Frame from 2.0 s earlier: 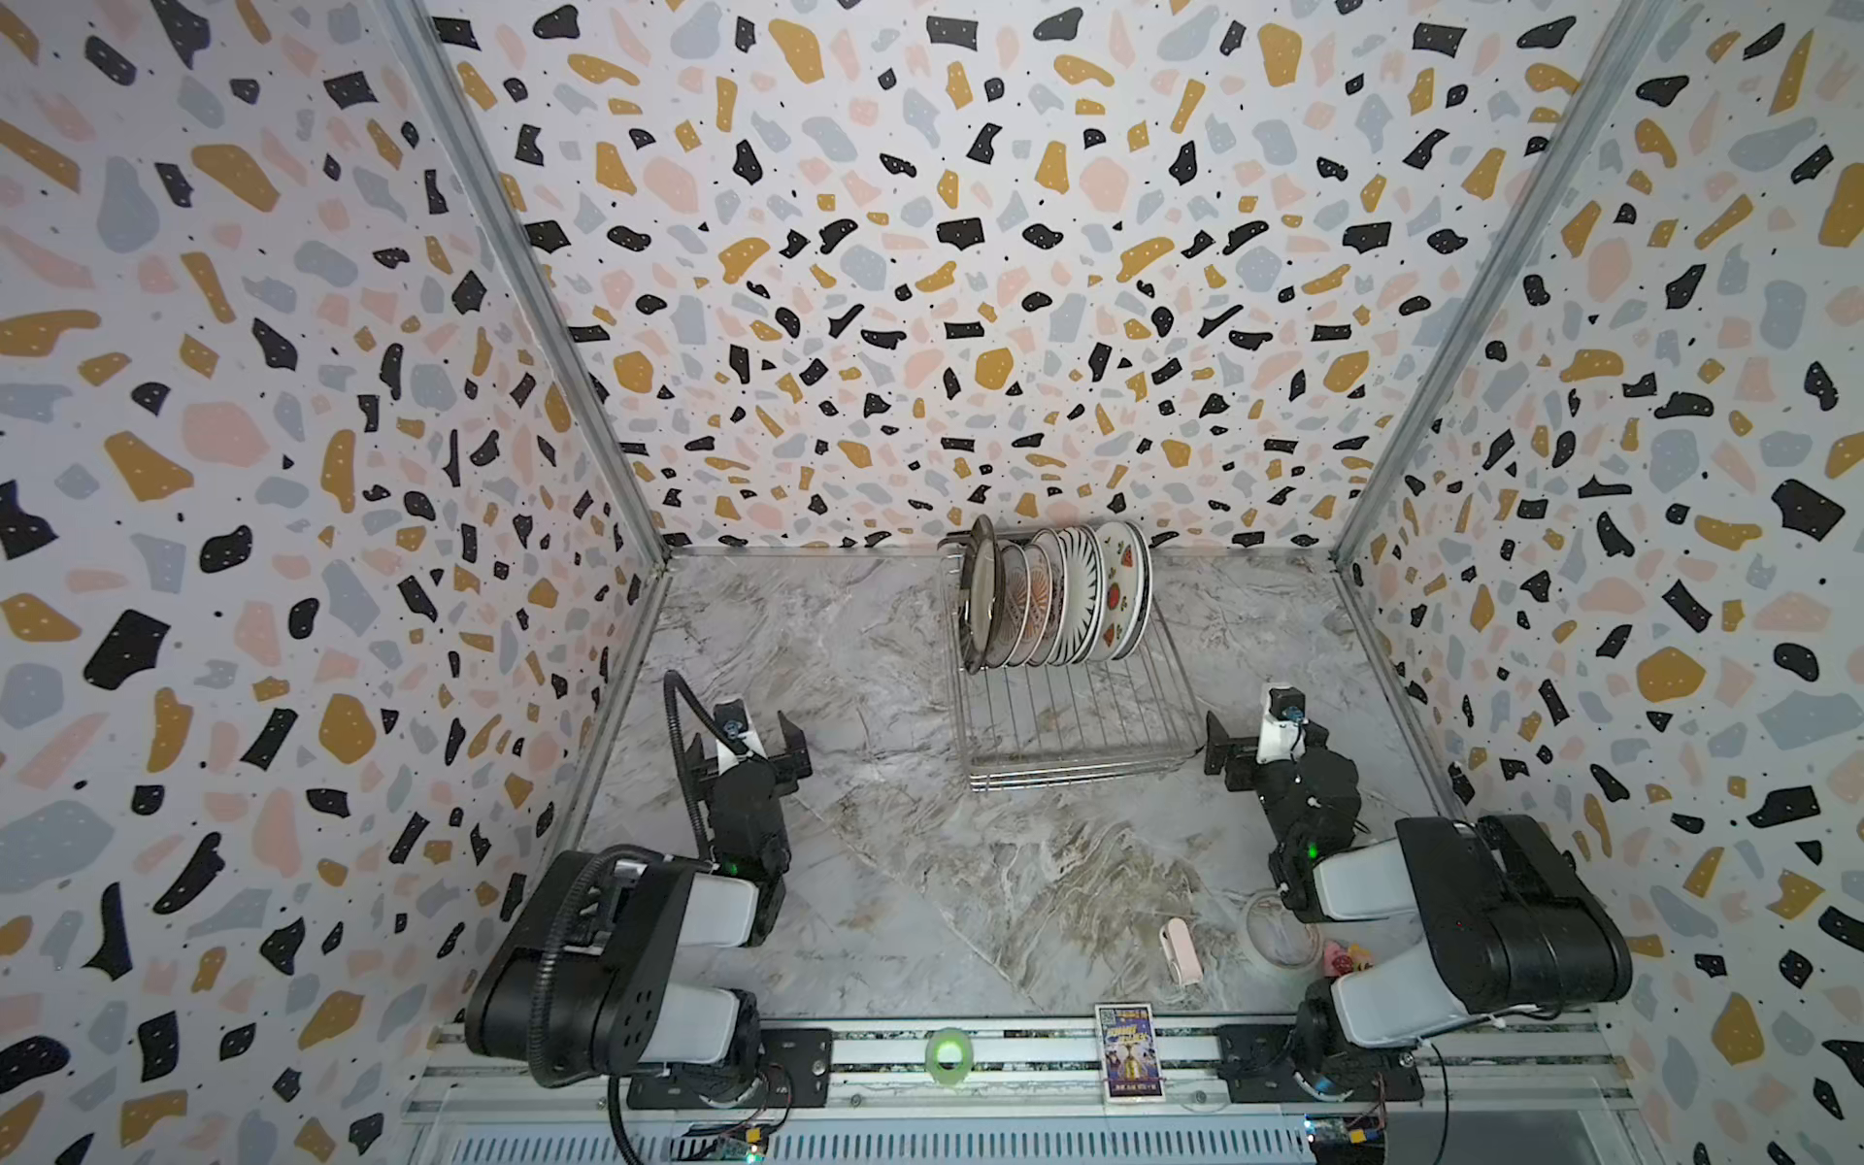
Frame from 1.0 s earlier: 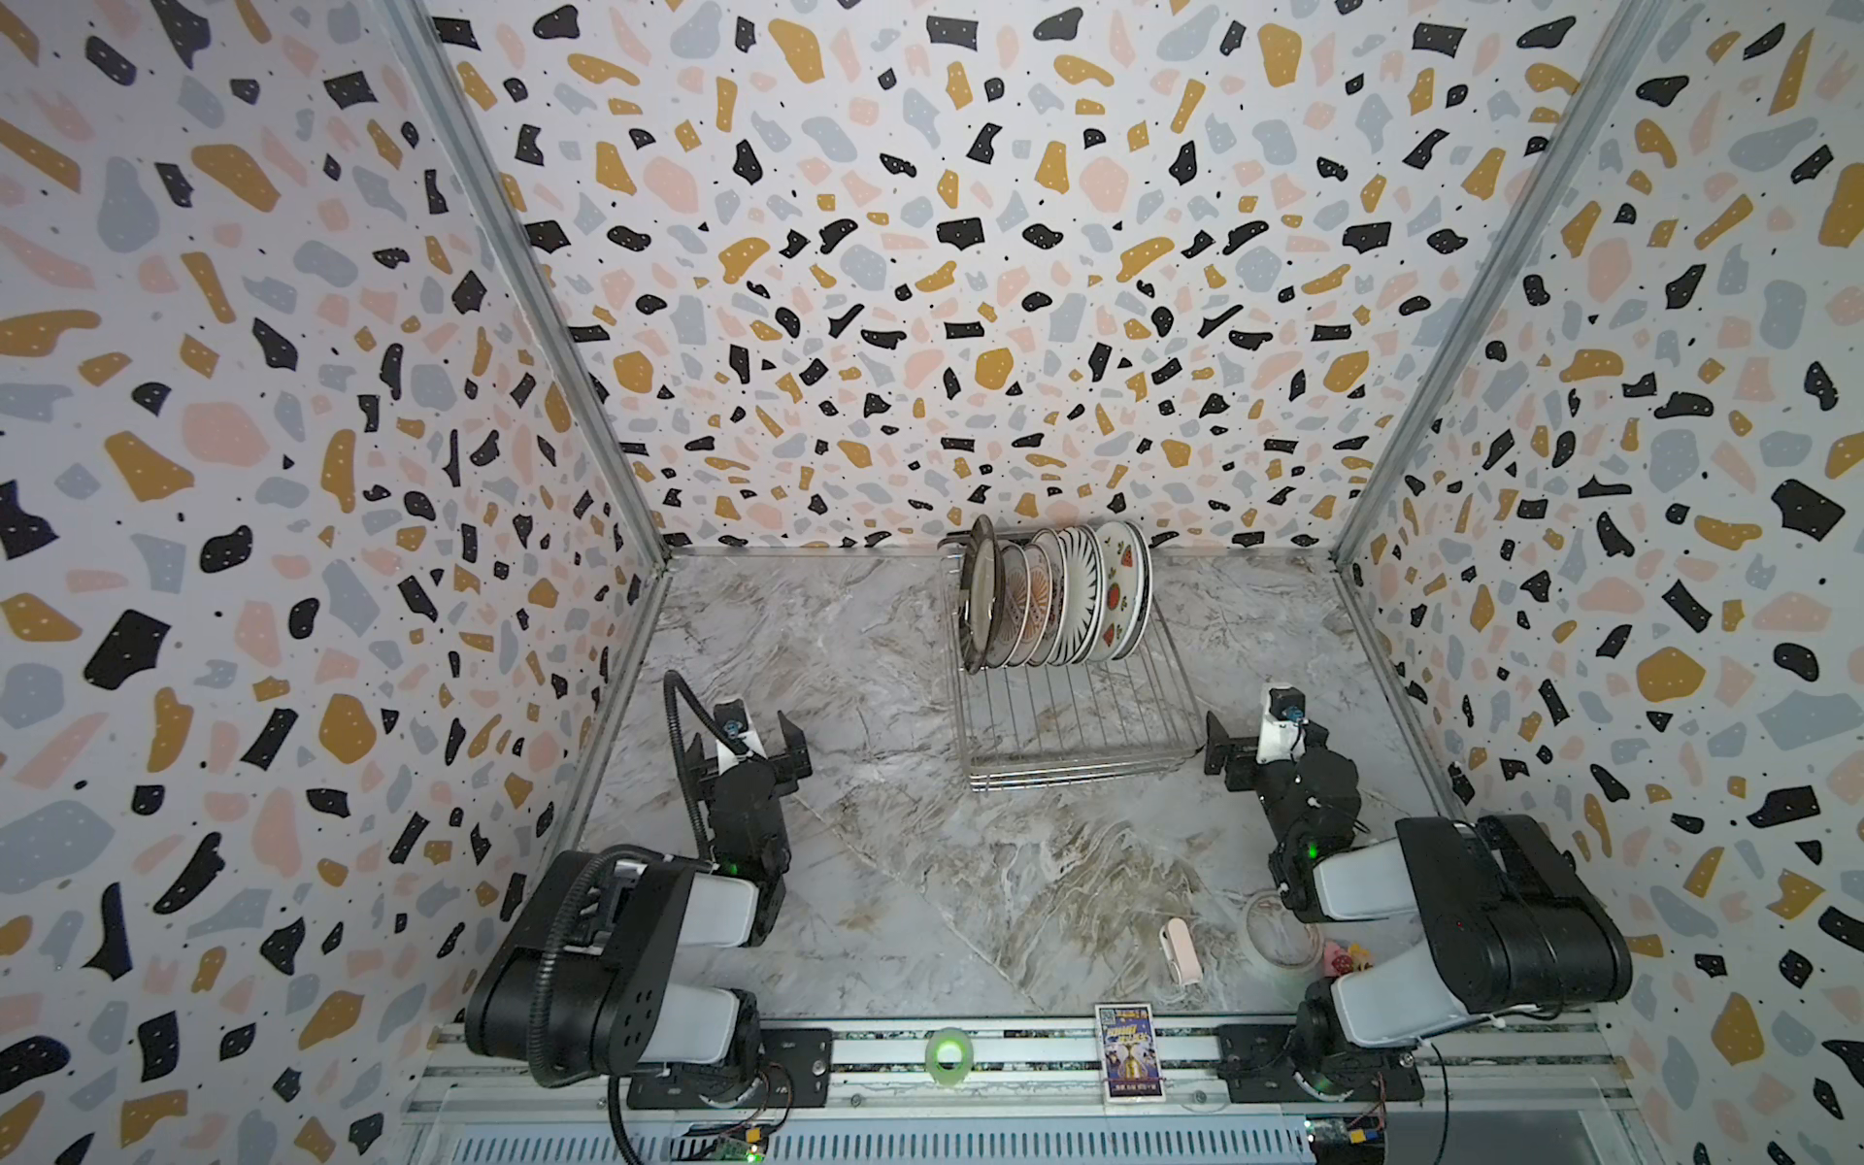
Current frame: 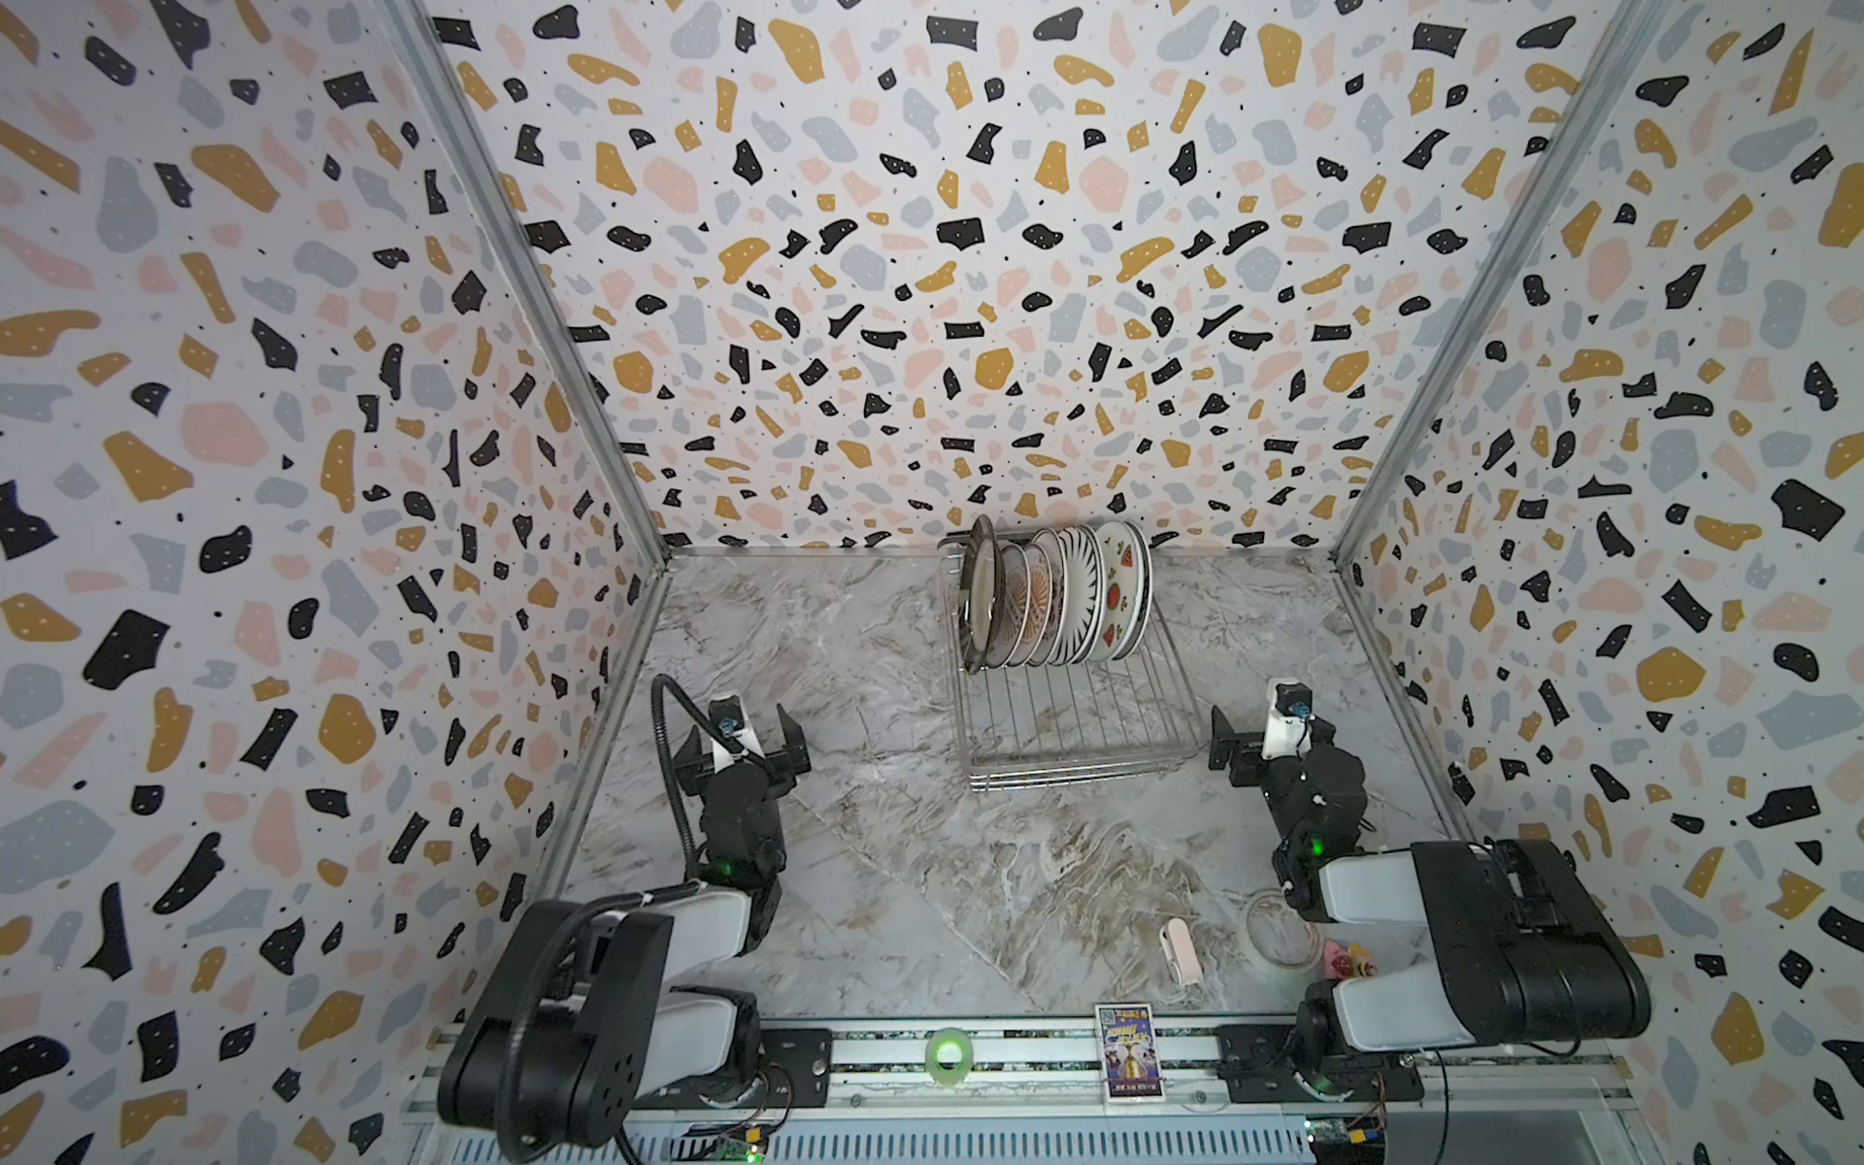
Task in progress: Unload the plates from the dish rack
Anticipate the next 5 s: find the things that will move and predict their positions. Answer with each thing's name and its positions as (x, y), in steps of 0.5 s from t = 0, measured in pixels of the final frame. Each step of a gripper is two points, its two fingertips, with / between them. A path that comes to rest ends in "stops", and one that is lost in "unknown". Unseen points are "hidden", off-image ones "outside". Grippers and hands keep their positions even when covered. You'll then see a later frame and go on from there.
robot's left gripper: (698, 729)/(777, 711) (696, 691)/(771, 662) (702, 698)/(755, 672) (741, 678)/(796, 658) (757, 668)/(815, 646) (794, 662)/(855, 645) (809, 670)/(871, 653) (823, 669)/(886, 653) stops
robot's right gripper: (1217, 711)/(1290, 707) (1240, 658)/(1313, 667) (1219, 633)/(1267, 633) (1088, 570)/(1141, 565) (979, 565)/(1048, 546) (962, 539)/(1010, 531) (984, 550)/(1005, 547) stops

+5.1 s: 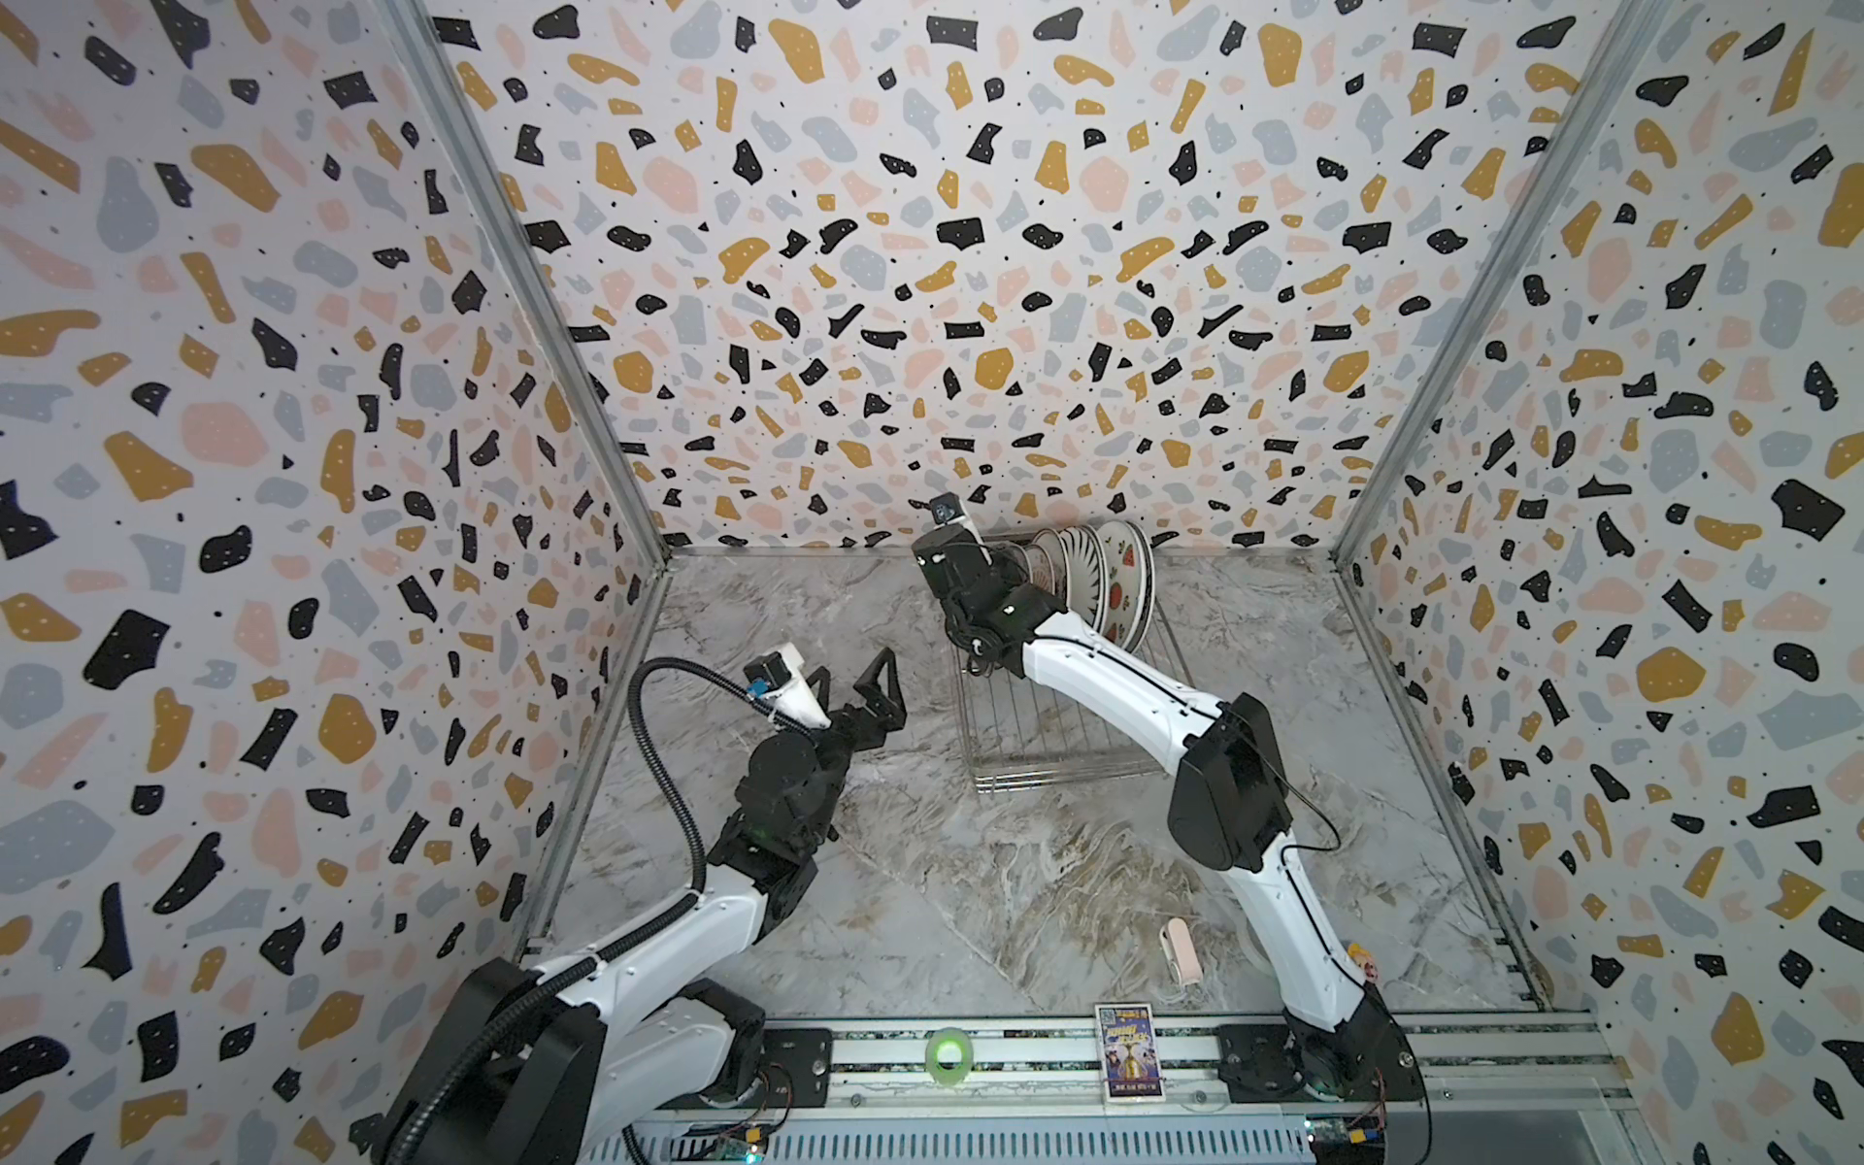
cream plate with dark patterned rim: (964, 594) (973, 591) (1014, 611) (1055, 634) (1065, 655) (1051, 670) (1039, 679) (1033, 683) (1030, 686) (1029, 697) (1008, 687)
robot's left gripper: (827, 669)/(890, 653) (828, 671)/(890, 654) (833, 669)/(895, 653) (863, 662)/(921, 661) (888, 686)/(935, 689) (919, 709)/(954, 701) (958, 718)/(975, 714) (963, 716)/(969, 713) (958, 708)/(960, 706) (956, 719)/(958, 718) (933, 710)/(935, 708)
robot's right gripper: (983, 555)/(989, 553) (993, 543)/(1000, 540) (1022, 548)/(1030, 546) (1119, 582)/(1125, 581) (1115, 620)/(1118, 621) (1106, 623)/(1108, 624) (1092, 635)/(1094, 635) (1083, 640)/(1085, 641) (1080, 639)/(1084, 640) (1068, 637)/(1085, 639) (1082, 614)/(1115, 611)

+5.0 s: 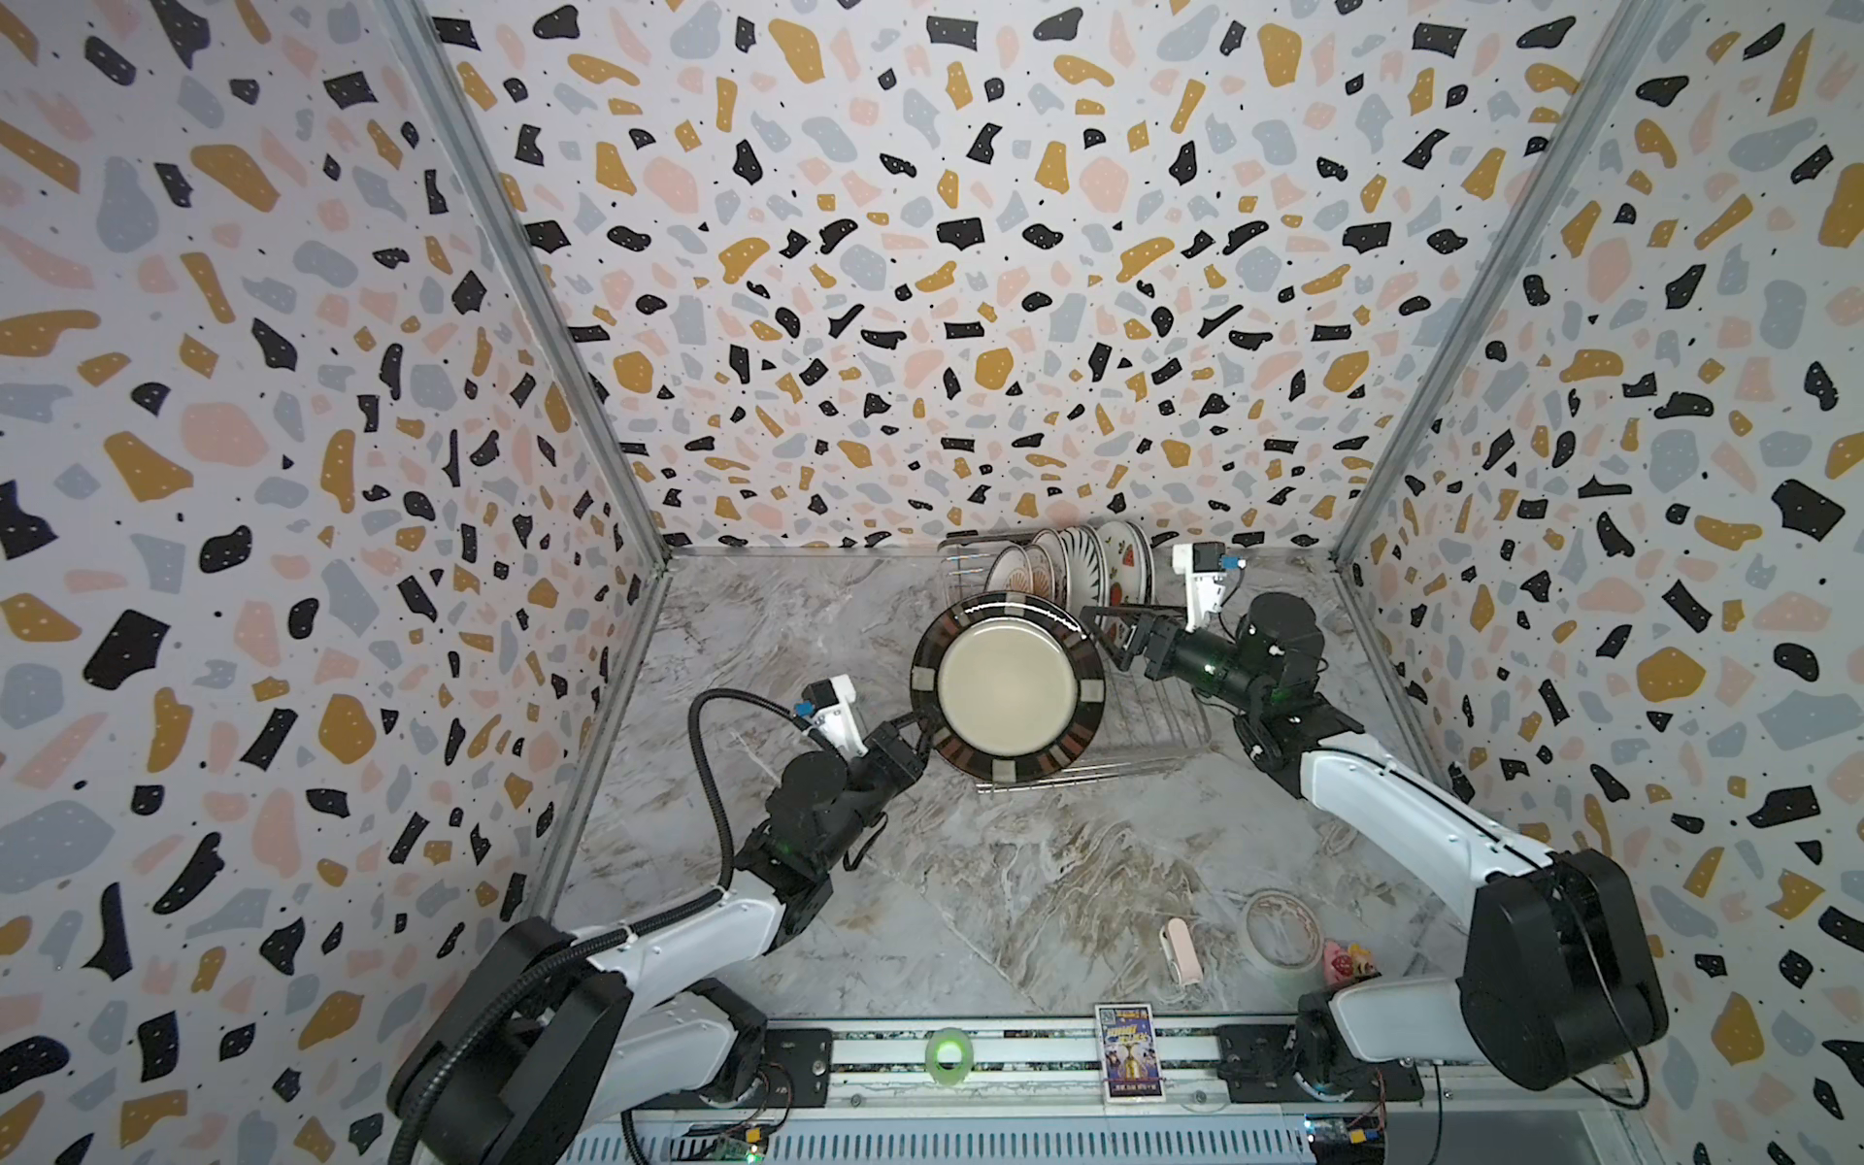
cream plate with dark patterned rim: (1008, 687) (938, 661) (859, 664) (817, 698) (795, 722) (786, 728) (778, 716) (783, 700) (789, 684) stops
robot's left gripper: (933, 710)/(935, 708) (870, 695)/(872, 693) (803, 710)/(804, 707) (765, 751)/(766, 748) (753, 773)/(753, 770) (747, 779)/(748, 775) (742, 767)/(743, 763) (754, 741)/(755, 738) (750, 733)/(752, 719) (743, 747)/(748, 701) (708, 759)/(720, 695)
robot's right gripper: (1082, 614)/(1115, 611) (1030, 640)/(1087, 615) (931, 680)/(990, 638) (874, 710)/(929, 663) (848, 728)/(899, 681) (829, 729)/(878, 682) (825, 716)/(871, 673) (822, 701)/(868, 660) (822, 709)/(867, 668) (827, 724)/(872, 682) (840, 705)/(892, 653)

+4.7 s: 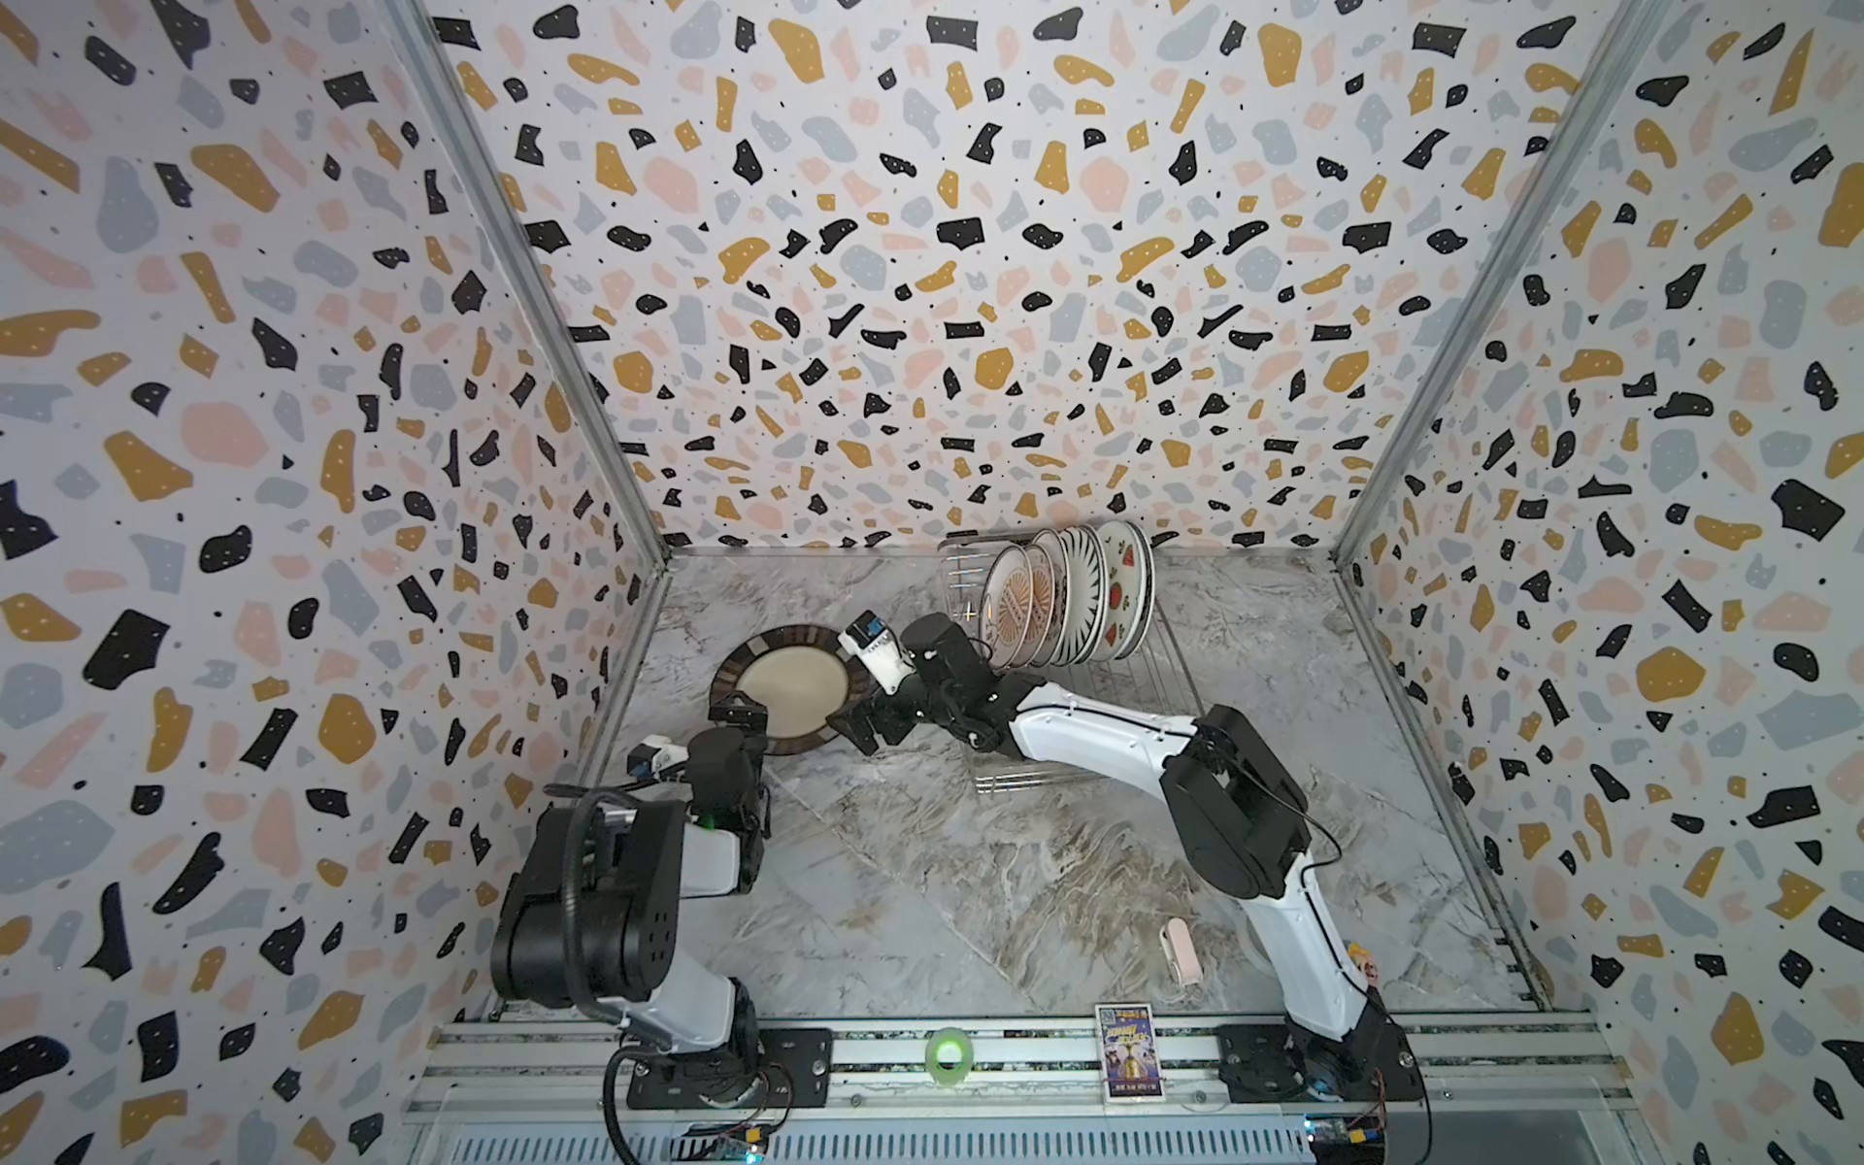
robot's left gripper: (730, 756)/(738, 695) (700, 770)/(715, 703) (695, 744)/(719, 690) (744, 704)/(786, 672) (829, 699)/(887, 687) (874, 688)/(934, 687) (904, 687)/(963, 689) stops
robot's right gripper: (826, 722)/(872, 677) (872, 712)/(931, 655) (987, 642)/(1058, 606) (1026, 622)/(1098, 599) (1039, 614)/(1105, 601) (1055, 587)/(1087, 585) (1069, 595)/(1095, 595) (1074, 597)/(1099, 596) (1080, 602)/(1103, 602) (1068, 604)/(1088, 603) (1066, 599)/(1086, 598)

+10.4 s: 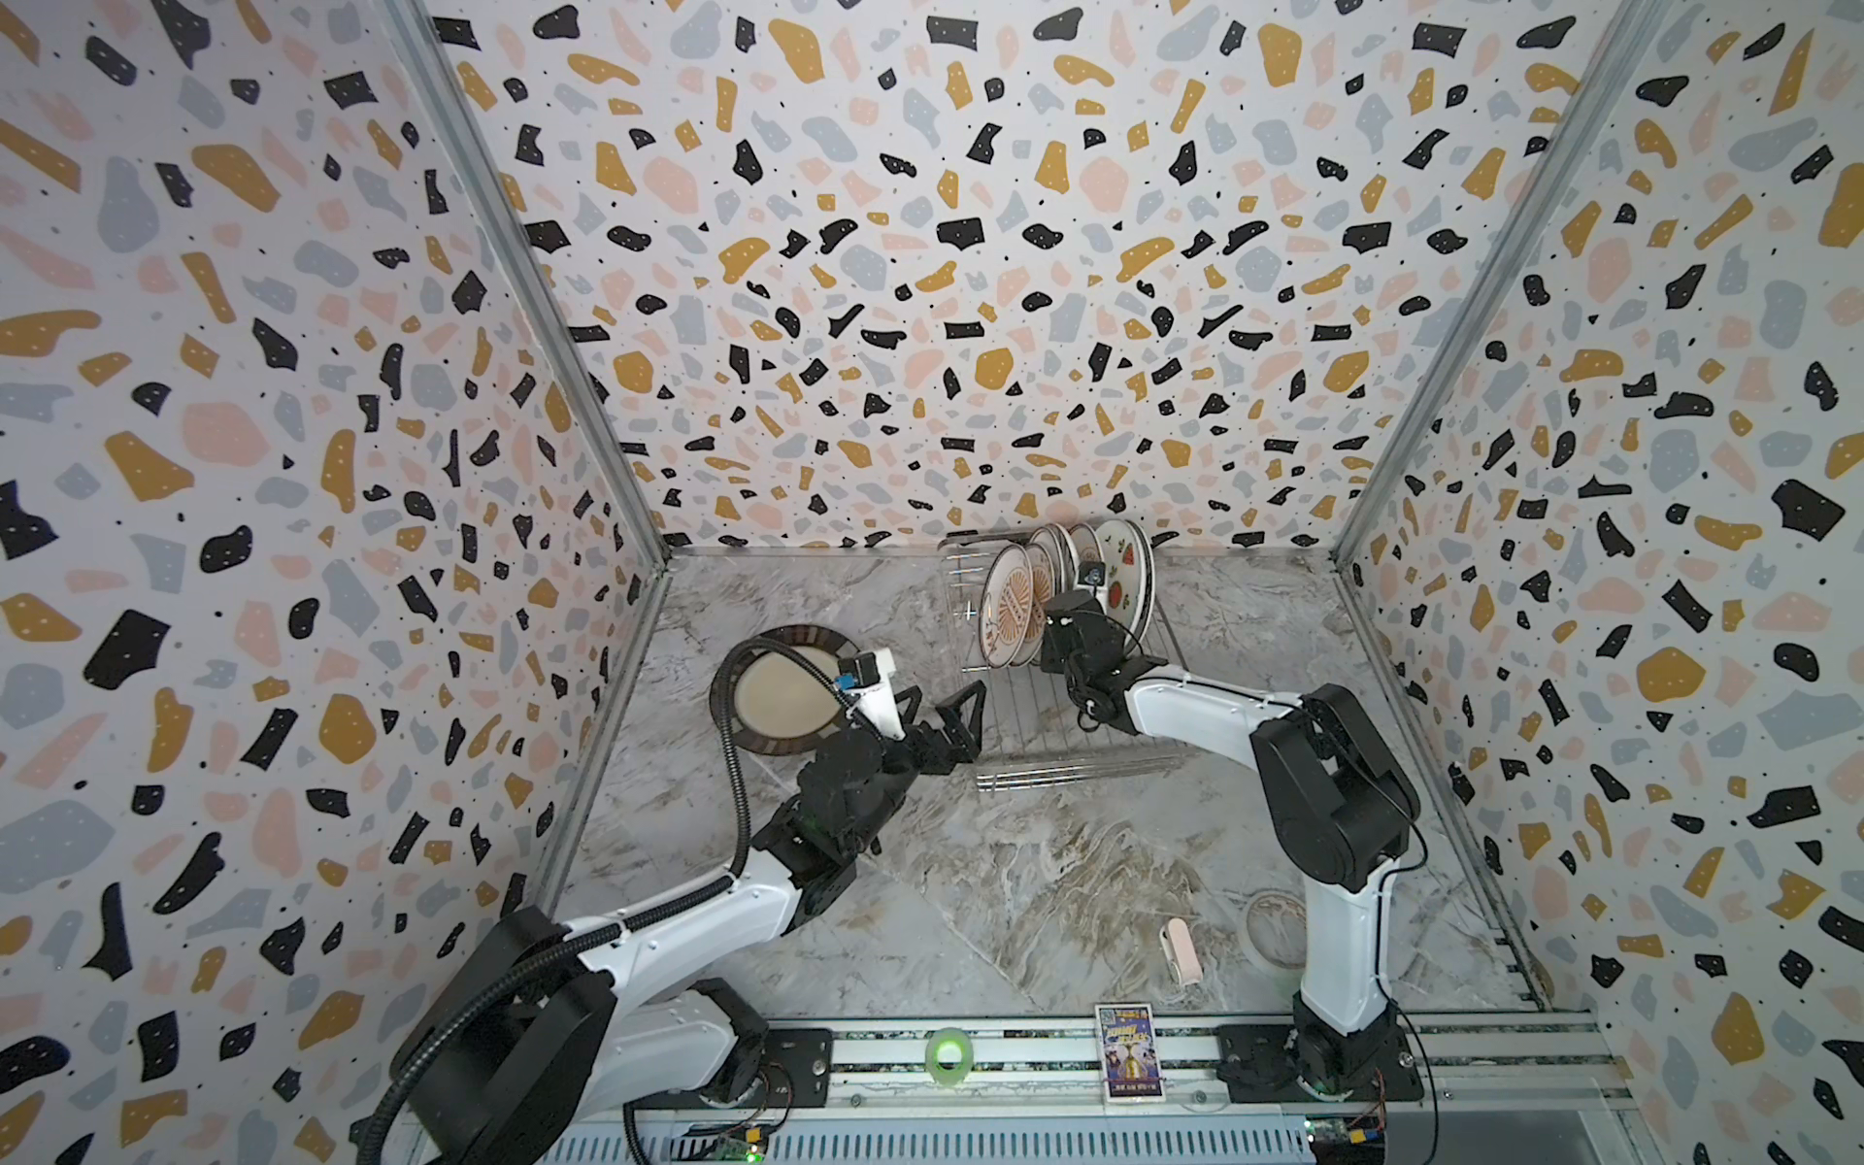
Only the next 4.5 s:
white plate with dark radial stripes: (1069, 594) (1069, 592) (1073, 572) (1082, 557) (1100, 550) (1127, 581) (1132, 621) (1122, 632) (1094, 643) (1054, 660)
robot's left gripper: (921, 689)/(982, 686) (914, 689)/(976, 685) (909, 685)/(972, 680) (907, 686)/(970, 679) (908, 686)/(971, 678) (906, 672)/(968, 666) (916, 677)/(977, 673) (917, 680)/(978, 677) (922, 682)/(970, 684) (969, 690)/(994, 693)
robot's right gripper: (1071, 626)/(1081, 626) (1072, 626)/(1081, 626) (1083, 605)/(1093, 606) (1095, 599)/(1105, 599) (1128, 587)/(1140, 588) (1153, 571)/(1164, 571) (1172, 619)/(1179, 621) (1177, 624)/(1183, 626) (1161, 636)/(1166, 638) (1109, 649)/(1113, 649)

